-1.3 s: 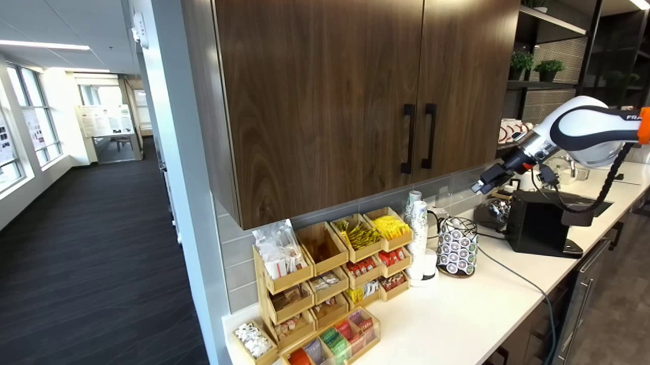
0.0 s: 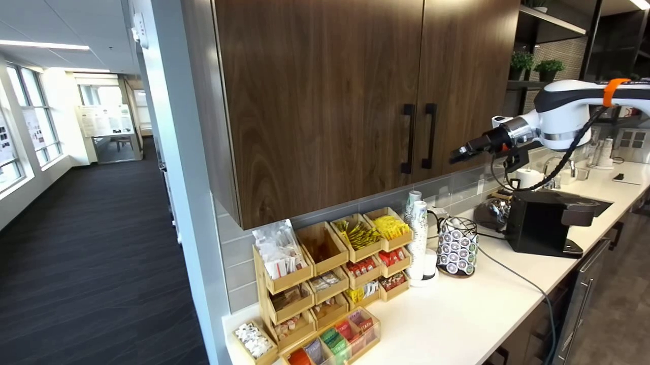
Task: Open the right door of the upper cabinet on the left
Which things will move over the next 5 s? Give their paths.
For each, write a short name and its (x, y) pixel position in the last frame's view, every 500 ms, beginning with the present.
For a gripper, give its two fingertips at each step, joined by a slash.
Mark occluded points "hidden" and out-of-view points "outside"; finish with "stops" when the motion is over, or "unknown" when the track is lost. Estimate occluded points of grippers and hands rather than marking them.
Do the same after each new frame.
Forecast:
dark wood cabinet door with black handle: (463, 79) (463, 79) (463, 79) (463, 79) (463, 79) (463, 79) (465, 79) (469, 80) (484, 82) (505, 85) (519, 88)
gripper: (449, 162)/(452, 156) (437, 152)/(440, 147) (433, 148)/(437, 144) (430, 150)/(434, 147) (427, 152)/(430, 149) (423, 152)/(429, 149) (425, 152)/(427, 151) (433, 154)/(436, 153) (460, 157)/(464, 157) (500, 156)/(505, 156) (527, 147)/(532, 148)

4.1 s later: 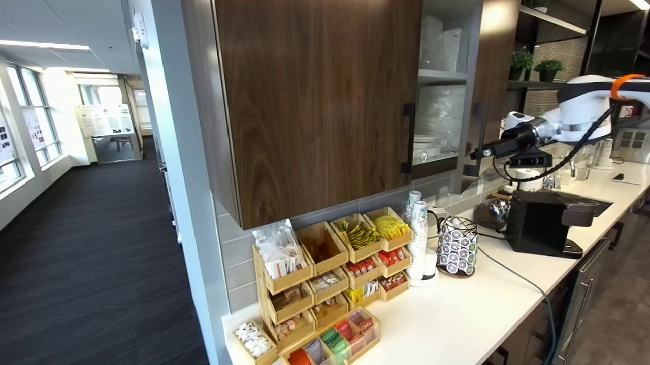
dark wood cabinet door with black handle: (489, 83) (510, 86) (522, 88) stops
gripper: (471, 158)/(475, 158) (509, 153)/(515, 153) (529, 148)/(534, 148) (533, 149)/(538, 150) (539, 141)/(549, 143) (555, 132)/(570, 136) (577, 129)/(593, 133) (592, 129)/(605, 129) (595, 138)/(602, 136) stops

